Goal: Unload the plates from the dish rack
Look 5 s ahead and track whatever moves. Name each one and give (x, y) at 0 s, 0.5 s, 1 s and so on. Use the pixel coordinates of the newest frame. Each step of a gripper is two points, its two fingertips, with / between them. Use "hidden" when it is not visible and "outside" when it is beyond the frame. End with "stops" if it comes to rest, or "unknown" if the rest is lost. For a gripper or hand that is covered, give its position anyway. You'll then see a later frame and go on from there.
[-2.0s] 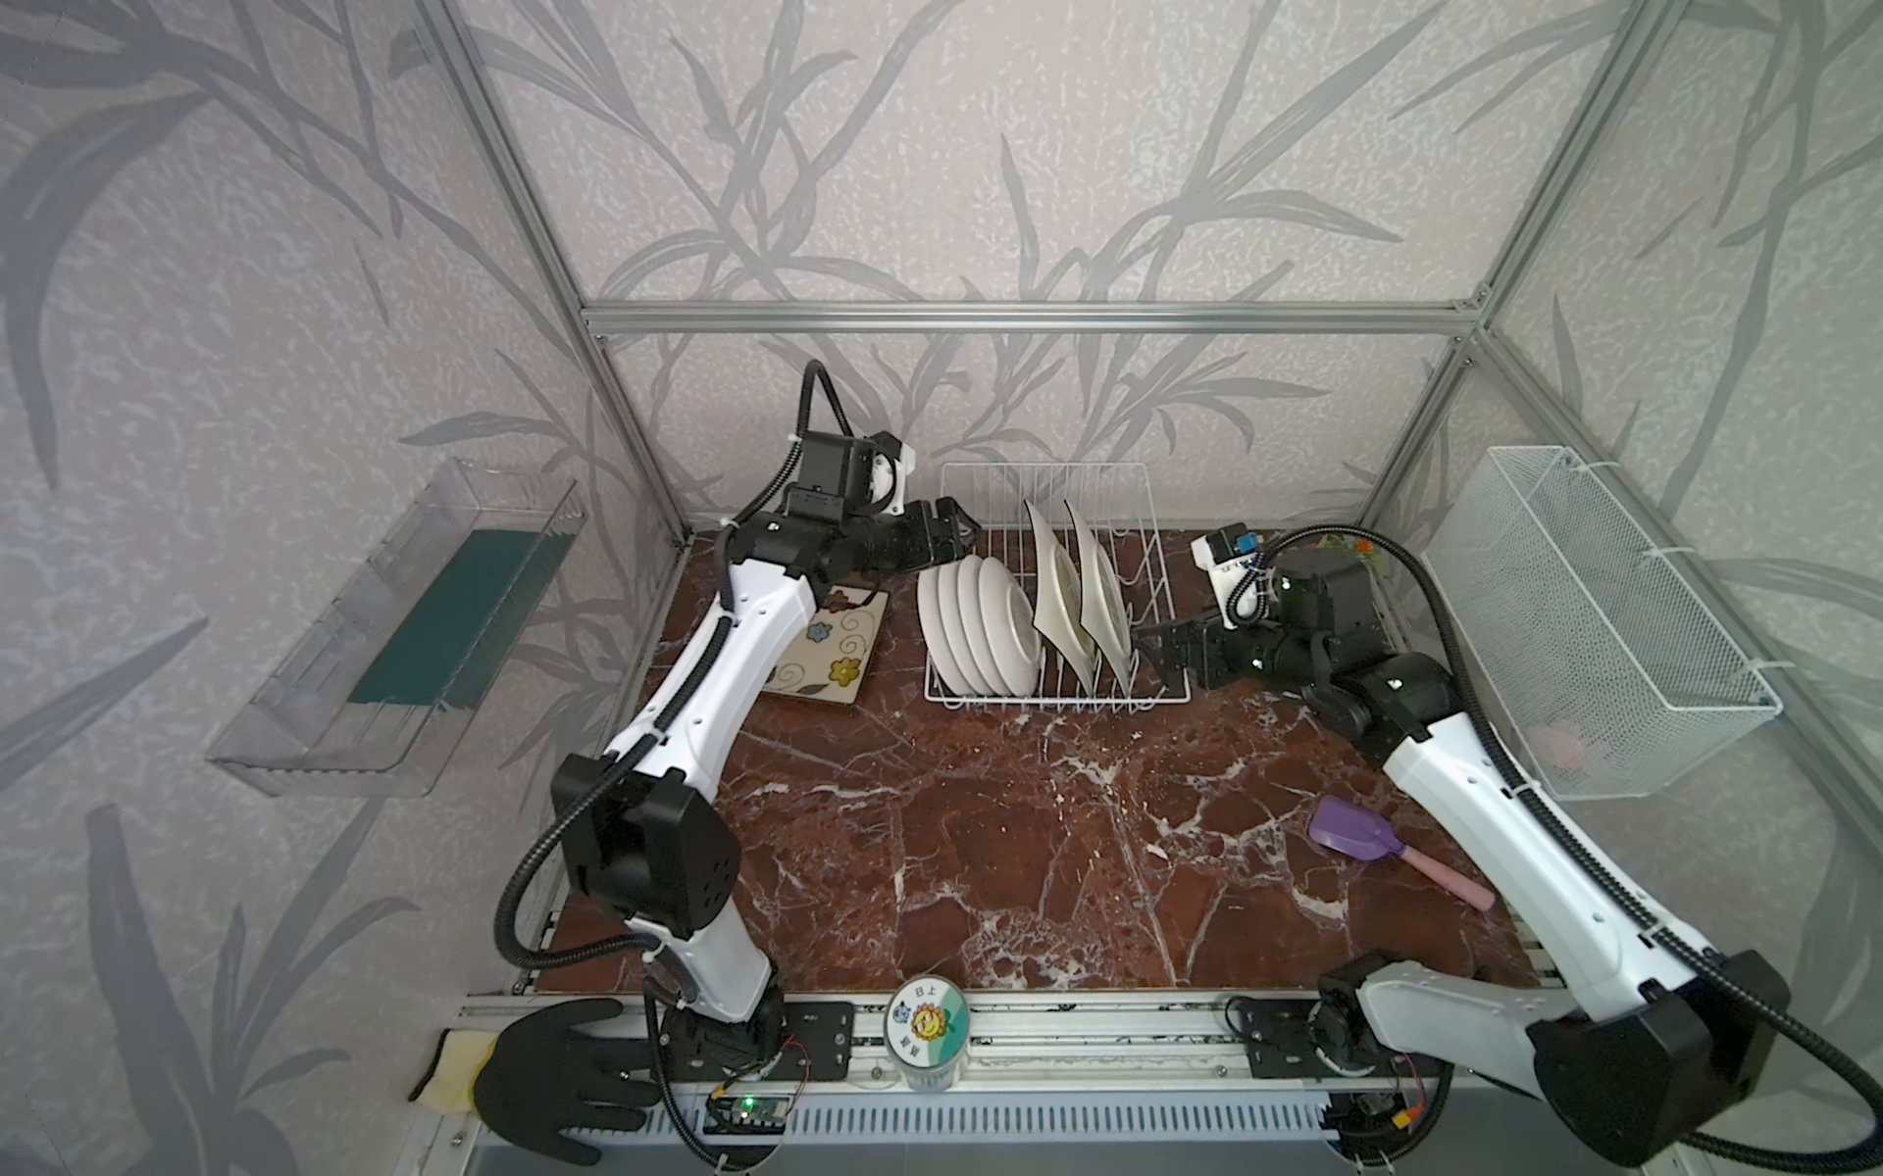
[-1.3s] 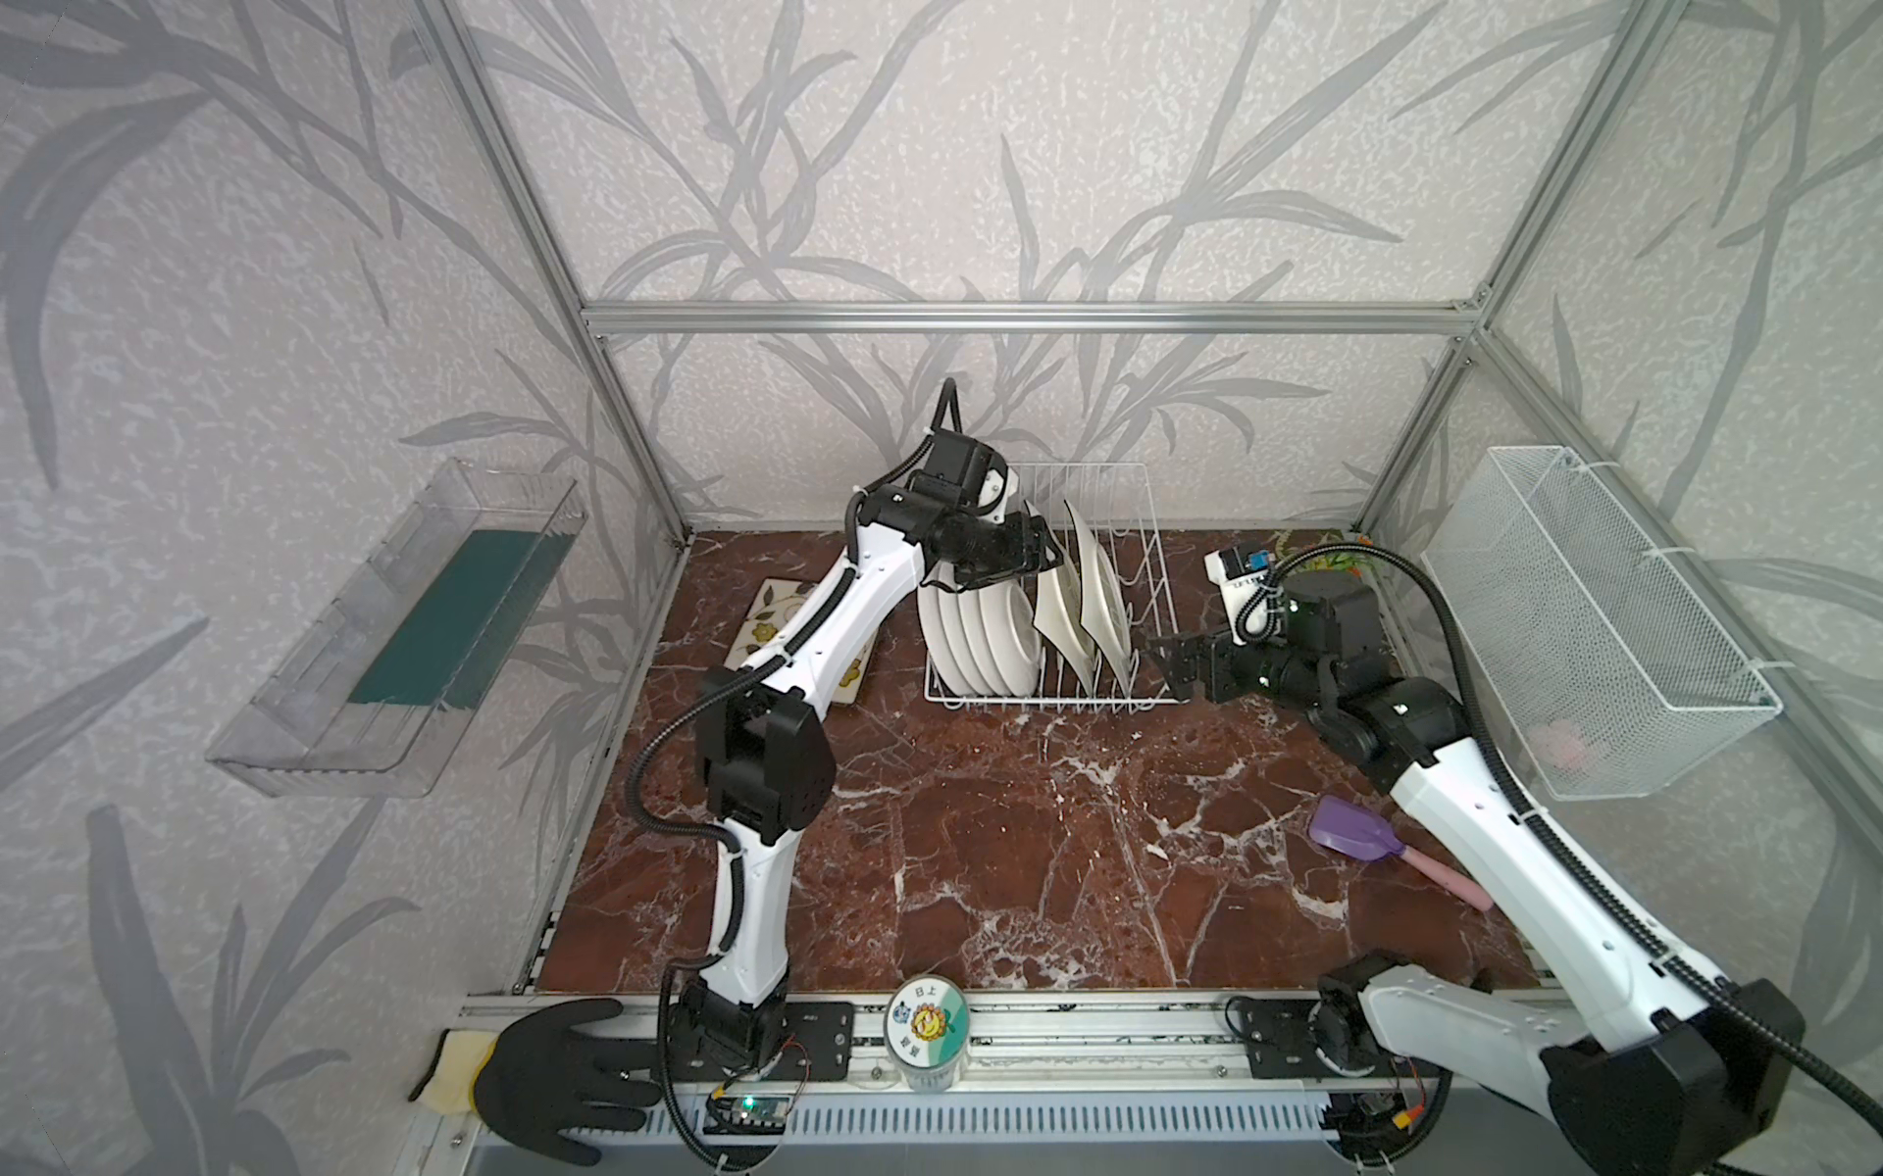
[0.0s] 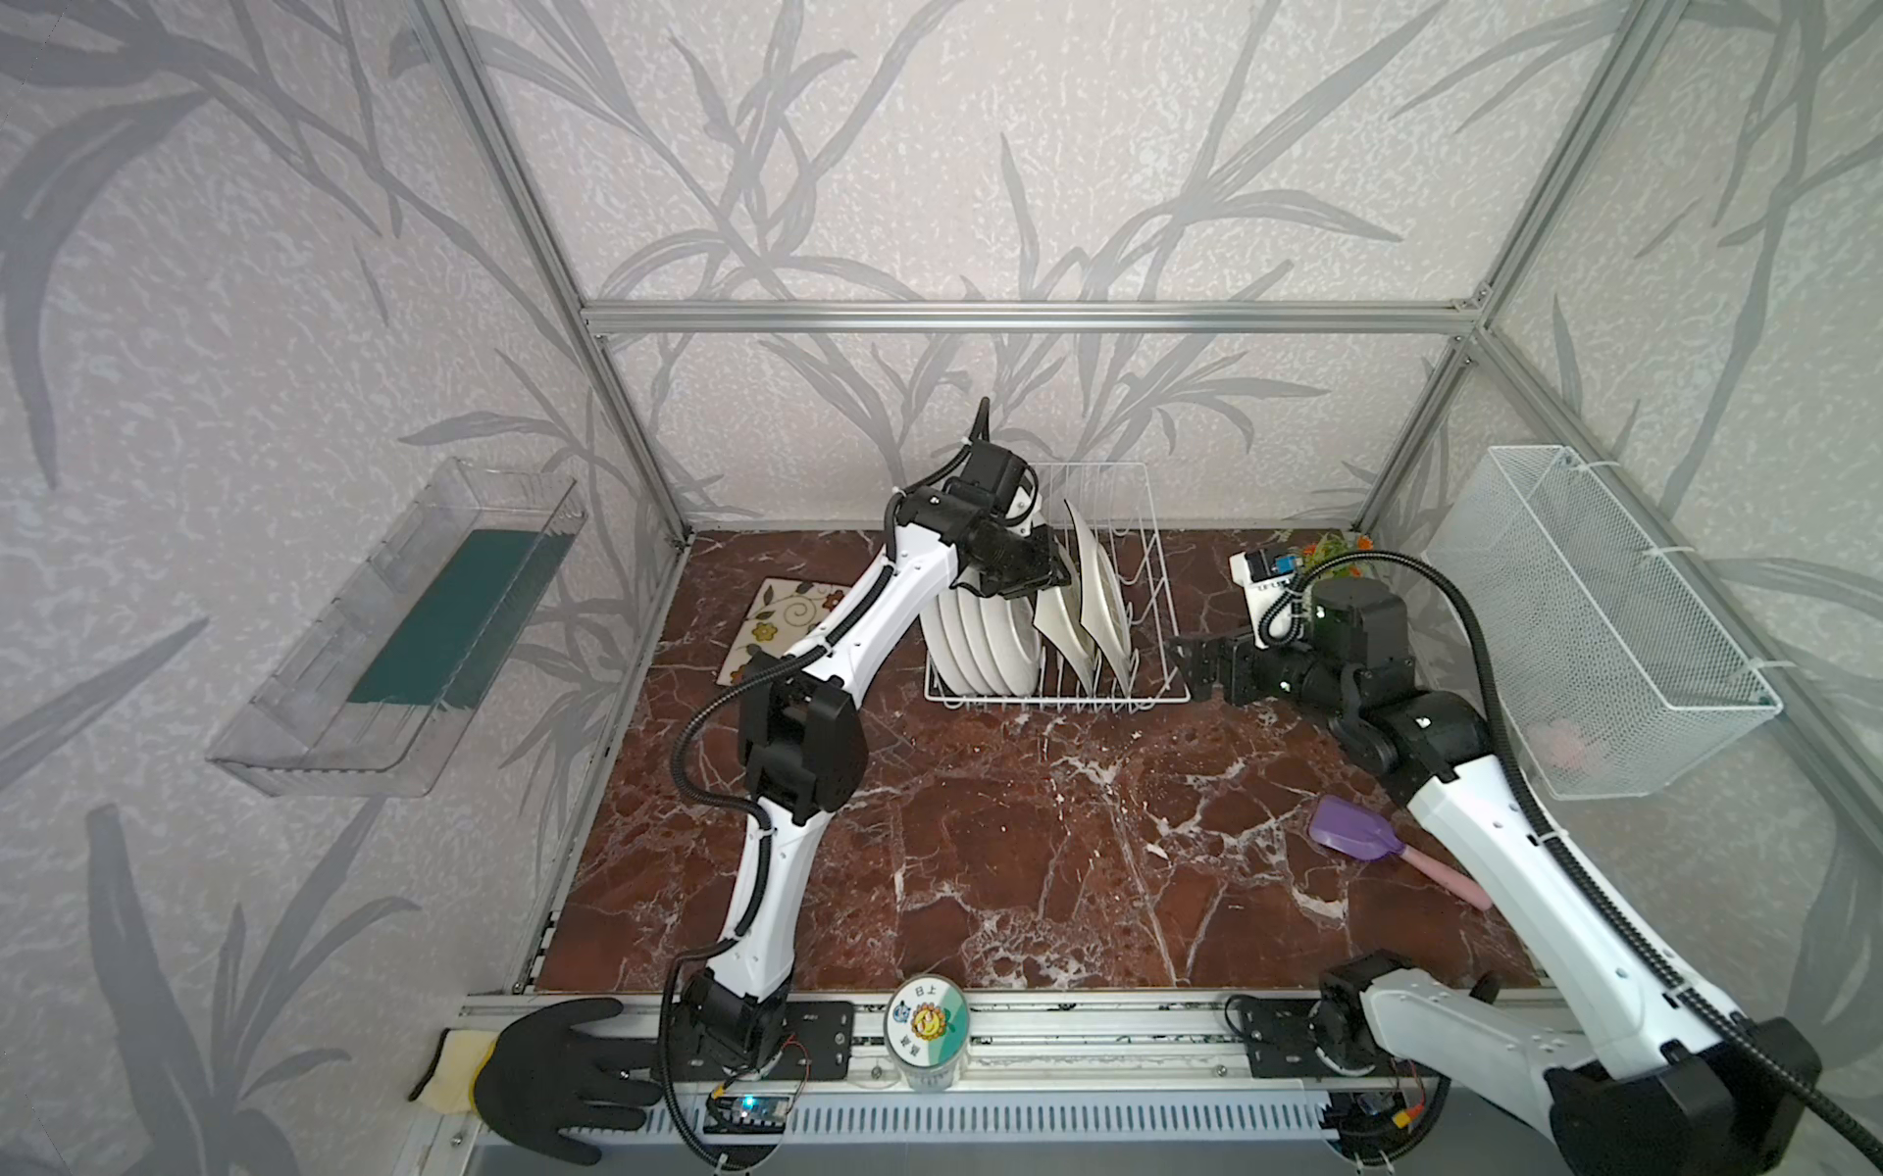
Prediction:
white square plate with black rim: (1059, 597) (1059, 597) (1059, 597) (1058, 596) (1056, 594) (1055, 592) (1053, 591) (1051, 586) (1048, 580) (1033, 562) (1016, 537)
robot's left gripper: (1054, 587)/(1073, 581) (1059, 588)/(1072, 584) (1061, 587)/(1069, 584) (1061, 585)/(1067, 582) (1060, 581)/(1066, 579) (1060, 581)/(1066, 578) (1059, 576)/(1066, 573) (1059, 561)/(1066, 559) (1052, 555)/(1059, 553) (1035, 535)/(1042, 533) (1019, 513)/(1026, 511)

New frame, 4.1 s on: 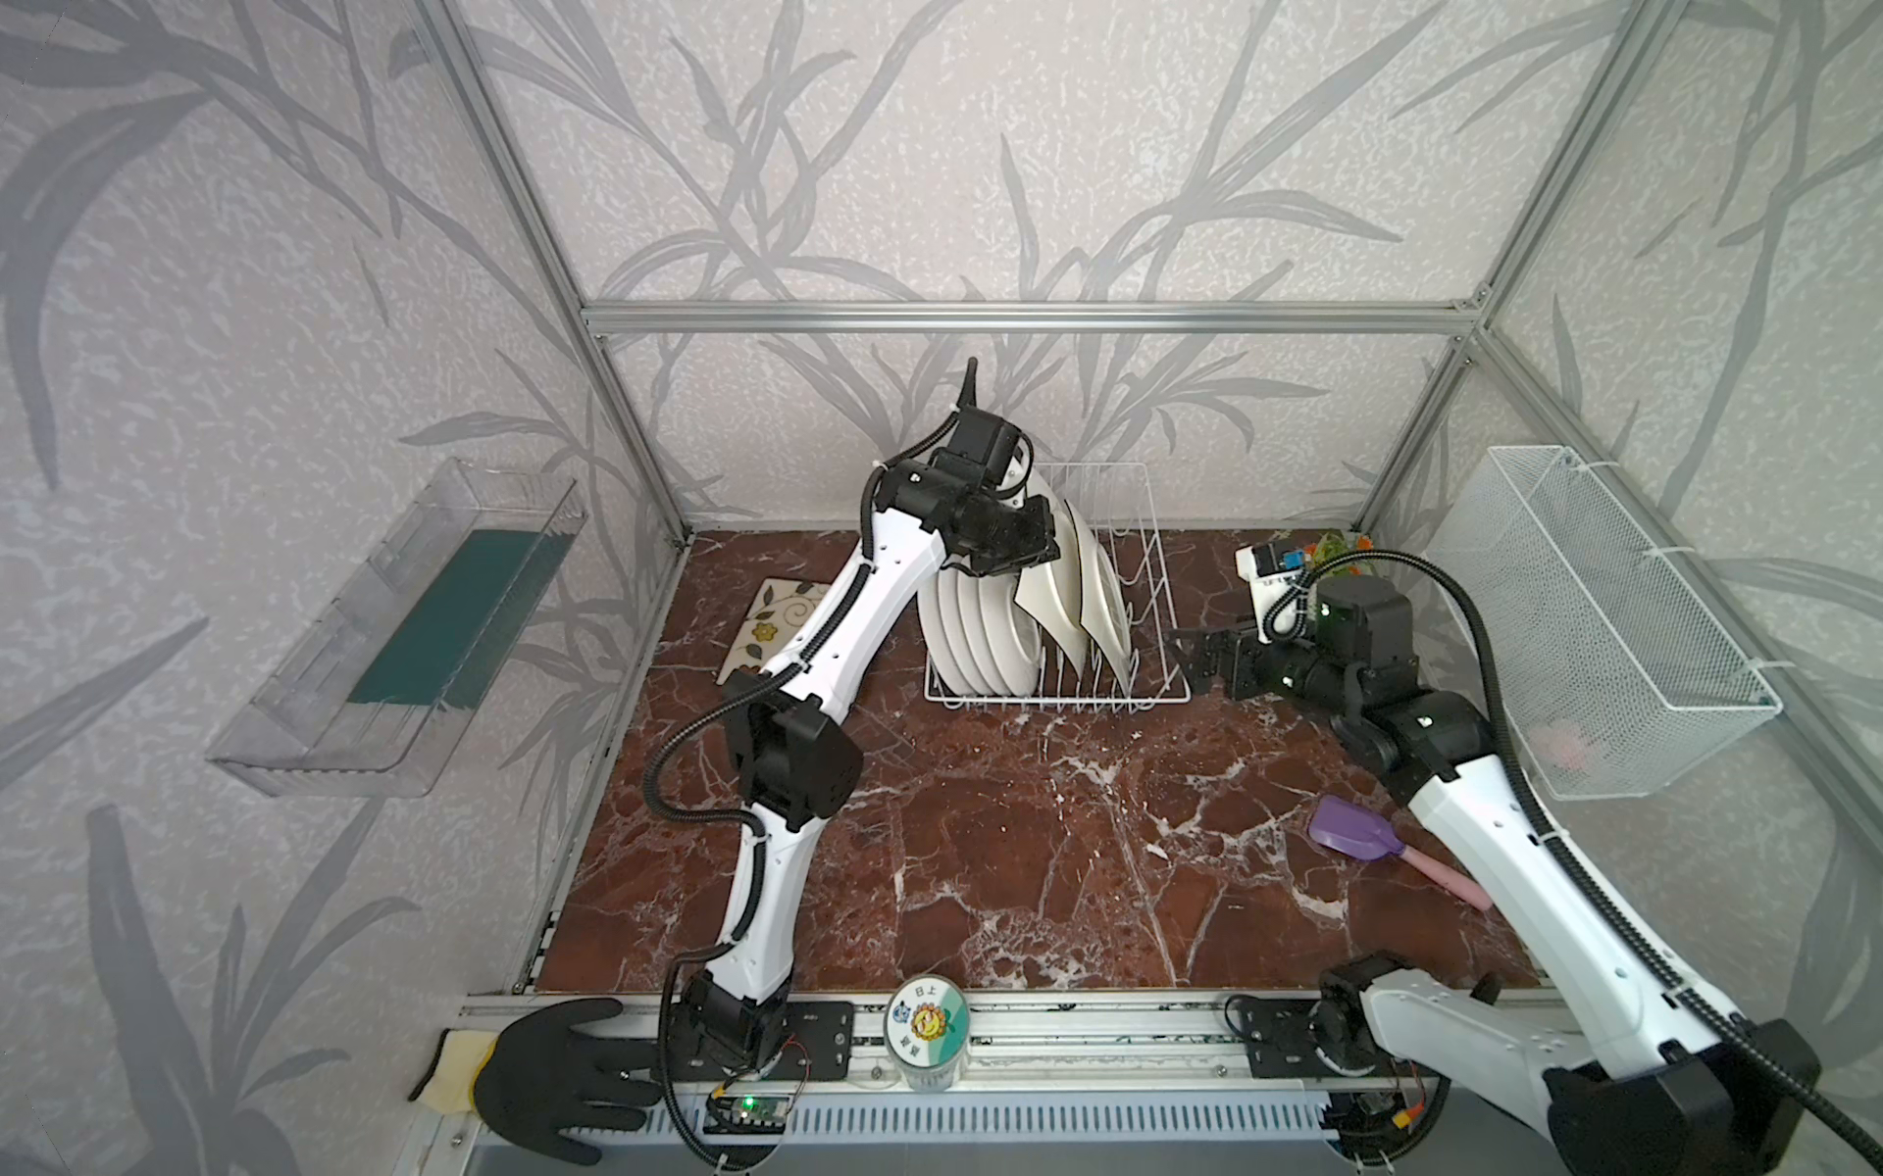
white square plate with black rim: (1048, 579) (1029, 557) (1014, 529) (1003, 493) (989, 470) (990, 491) (1006, 508) (1023, 512) (1035, 527) (1039, 541) (1038, 543)
robot's left gripper: (1050, 553)/(1057, 551) (1031, 534)/(1038, 531) (1018, 504)/(1025, 502) (1011, 480)/(1019, 482) (996, 488)/(1004, 493) (985, 495)/(991, 501) (995, 522)/(999, 531) (998, 554)/(1001, 563) (1005, 558)/(1006, 566) (1007, 577)/(1008, 585) (1011, 580)/(1012, 588)
robot's right gripper: (1168, 636)/(1236, 622) (1167, 635)/(1235, 622) (1163, 632)/(1229, 620) (1164, 620)/(1229, 609) (1161, 572)/(1223, 572) (1175, 531)/(1222, 556) (1165, 499)/(1196, 538) (1144, 473)/(1170, 521) (1105, 493)/(1135, 544) (1083, 509)/(1112, 558) (1071, 523)/(1092, 563)

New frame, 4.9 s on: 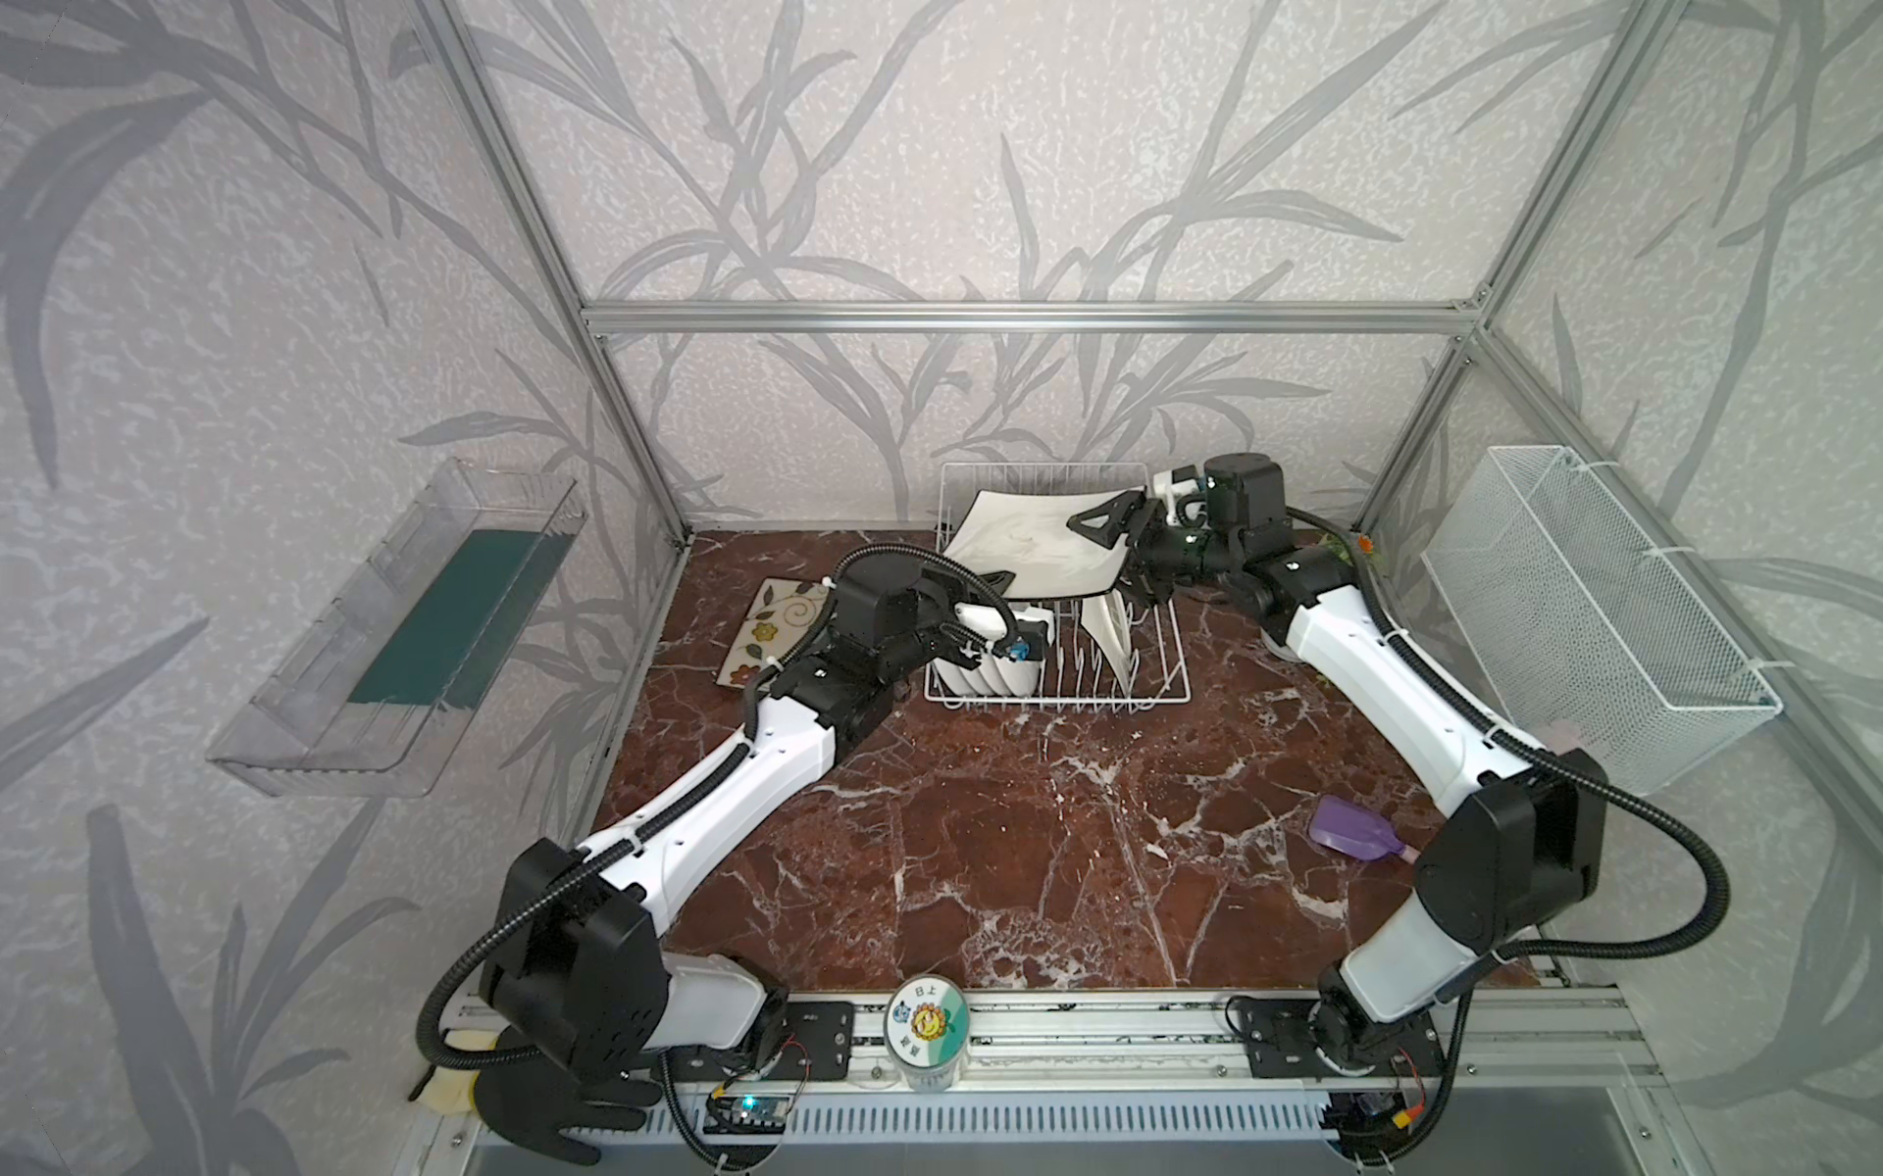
white square plate with black rim: (1039, 544) (1035, 542) (1032, 539) (1035, 534) (1048, 524) (1056, 507) (1057, 496) (1056, 508) (1056, 523) stops
robot's left gripper: (1013, 579)/(1014, 587) (1010, 580)/(1011, 588) (1007, 577)/(1007, 585) (1005, 556)/(1010, 587) (995, 520)/(1018, 596) (981, 522)/(1011, 599) (859, 499)/(932, 558) (892, 502)/(942, 524) (942, 522)/(974, 525) (992, 533)/(1016, 532) (1000, 526)/(1010, 522)
robot's right gripper: (1070, 521)/(1094, 565) (1070, 527)/(1082, 553) (1073, 537)/(1077, 547) (1073, 534)/(1076, 543) (1087, 527)/(1090, 536) (1099, 503)/(1101, 513) (1107, 489)/(1109, 497) (1112, 495)/(1114, 502) (1107, 511)/(1109, 517) (1090, 514)/(1091, 519) (1092, 508)/(1094, 512)

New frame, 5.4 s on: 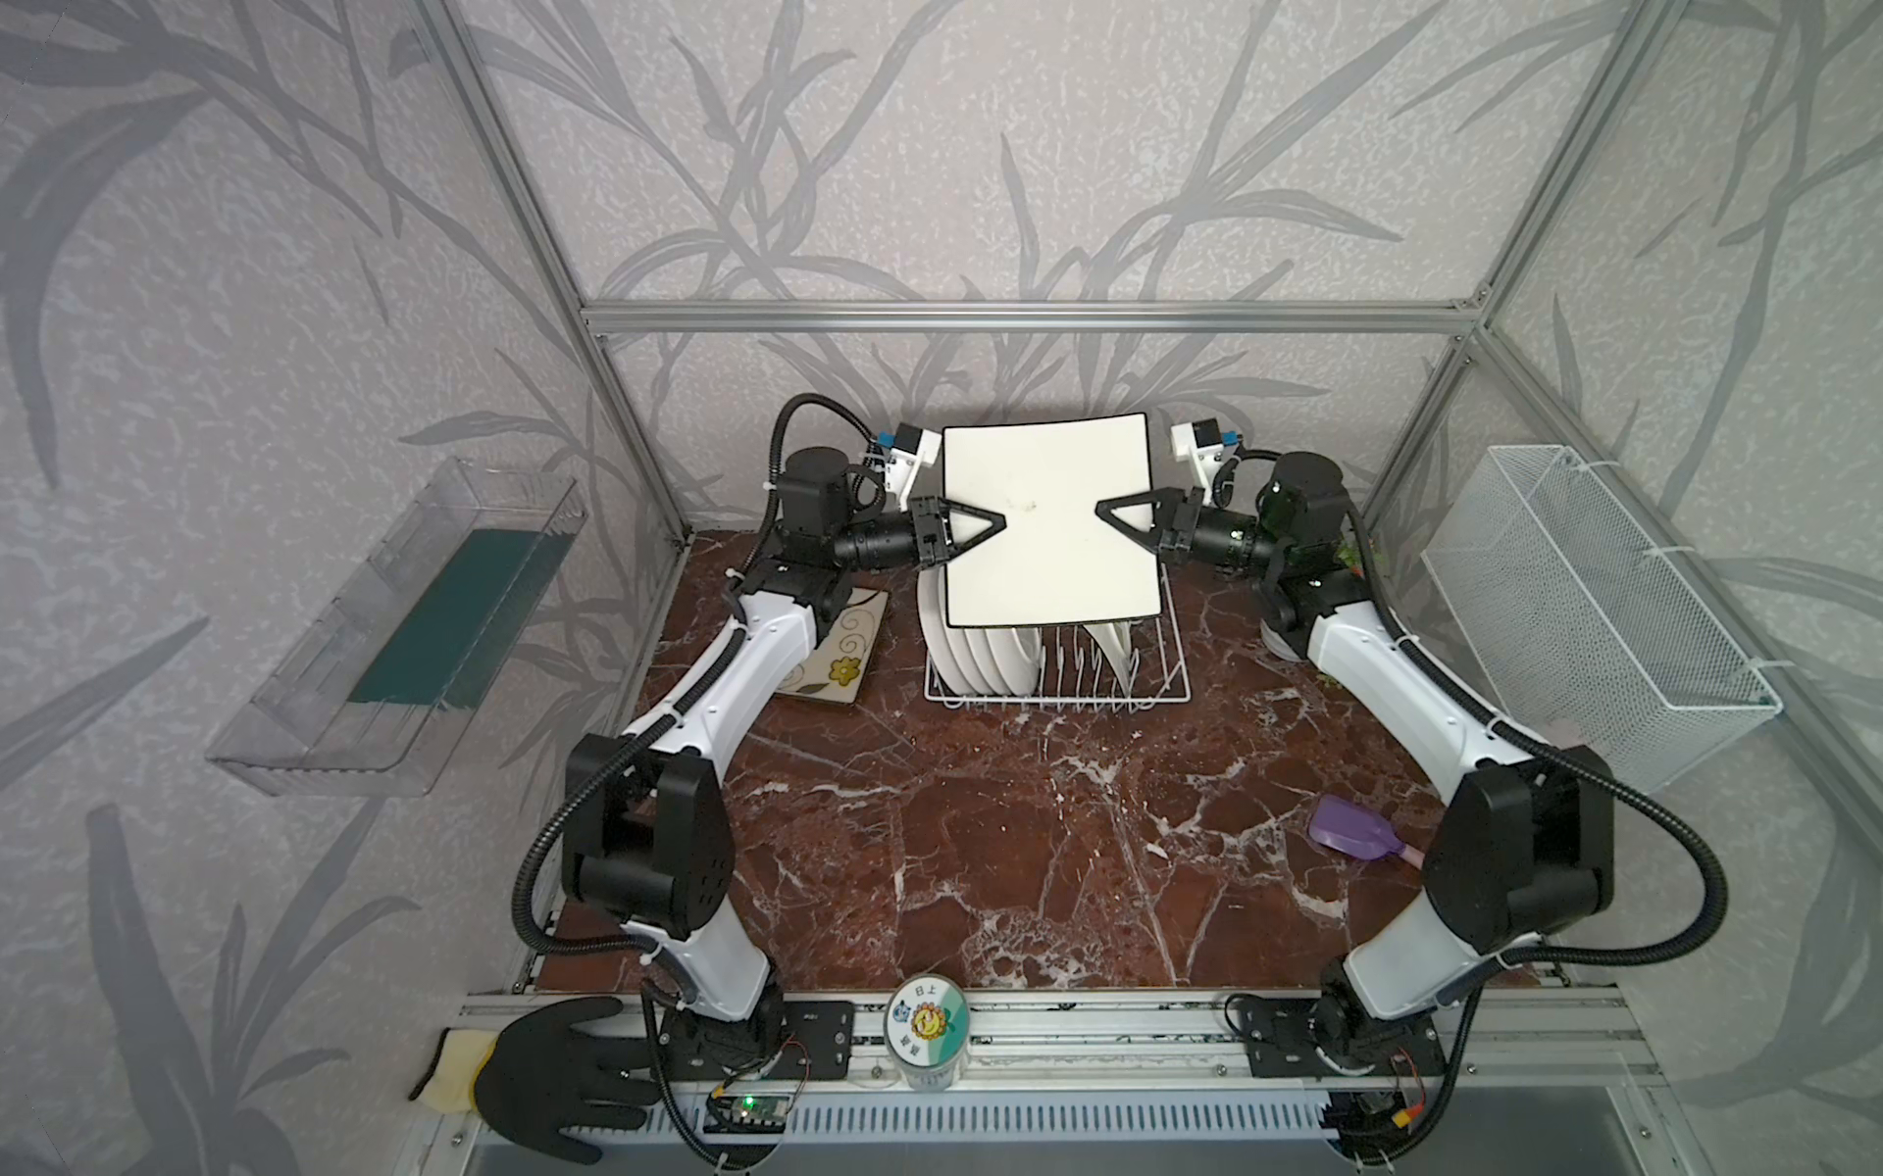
white square plate with black rim: (1048, 523) (1055, 536) (1037, 529) (1015, 518) (989, 508) (892, 507) (781, 533) (740, 576) (753, 597) (759, 601) (766, 605)
robot's left gripper: (1003, 528)/(1007, 526) (1009, 534)/(1012, 532) (1008, 534)/(1011, 532) (983, 521)/(985, 518) (948, 512)/(952, 509) (850, 495)/(857, 493) (748, 562)/(753, 556) (719, 598)/(724, 591) (736, 622)/(739, 615) (739, 623)/(741, 616) (752, 632)/(754, 625)
robot's right gripper: (1094, 508)/(1095, 512) (1094, 515)/(1099, 529) (1098, 515)/(1108, 531) (1116, 509)/(1140, 534) (1129, 542)/(1175, 551) (1115, 572)/(1171, 564) stops

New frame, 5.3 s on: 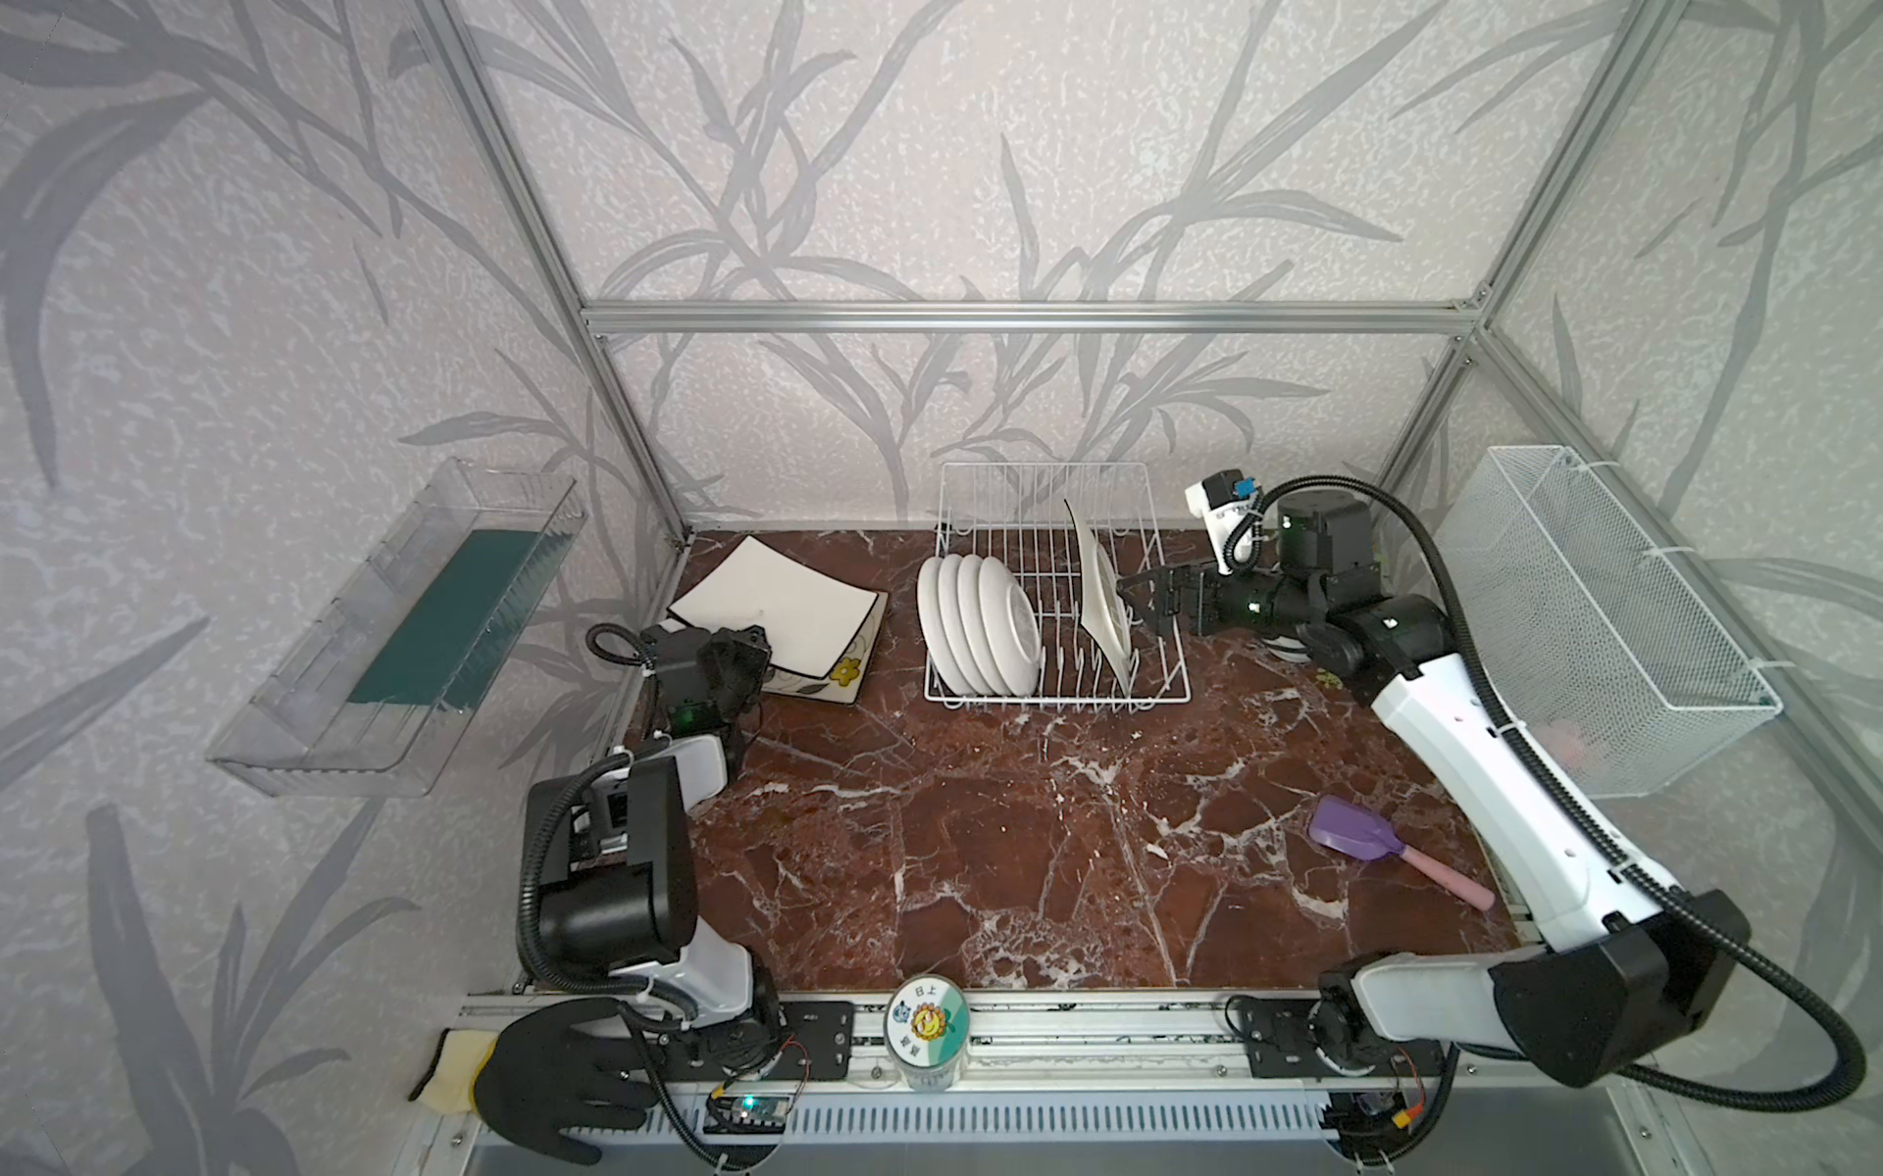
white square plate with black rim: (771, 609) (776, 613) (779, 619) (782, 624) (785, 628) (789, 631) (794, 634) (800, 635) stops
robot's left gripper: (756, 635)/(757, 629) (759, 639)/(760, 633) (762, 647)/(763, 641) (765, 655)/(766, 649) (767, 657)/(768, 651) (770, 660)/(770, 654) (773, 669)/(775, 652) stops

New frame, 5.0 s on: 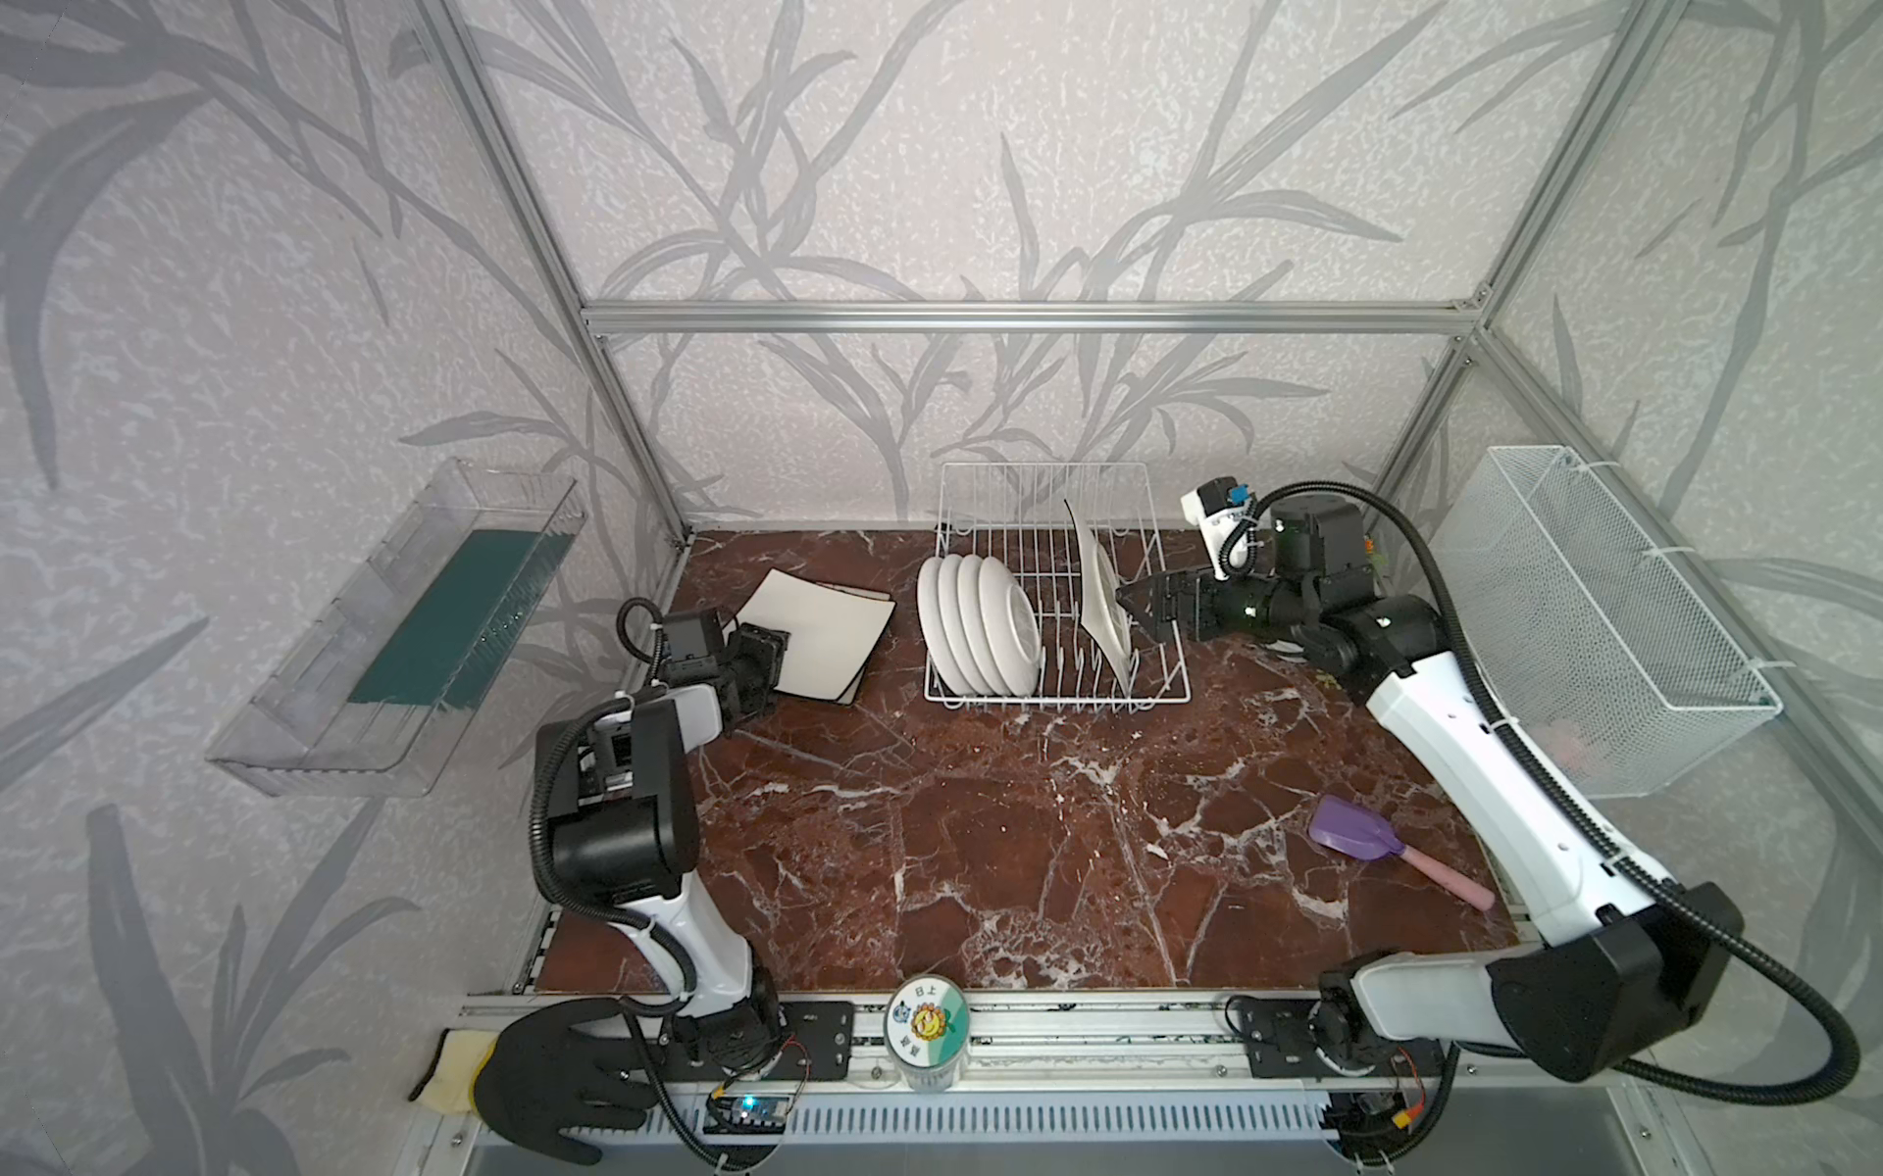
robot's left gripper: (780, 679)/(788, 635) (786, 677)/(796, 632) (790, 681)/(798, 637) (789, 689)/(801, 642) (789, 697)/(804, 649) (789, 698)/(805, 648) (779, 682)/(799, 628) (809, 578)/(846, 534) (929, 530)/(984, 514) (1031, 558)/(1087, 552) (1066, 590)/(1119, 580)
robot's right gripper: (1118, 595)/(1177, 582) (1118, 596)/(1177, 582) (1118, 596)/(1177, 582) (1118, 598)/(1176, 584) (1118, 602)/(1176, 589) (1117, 603)/(1176, 589) (1117, 603)/(1176, 589) (1122, 603)/(1182, 590) (1161, 620)/(1230, 607) (1216, 641)/(1290, 637) (1215, 657)/(1288, 654)

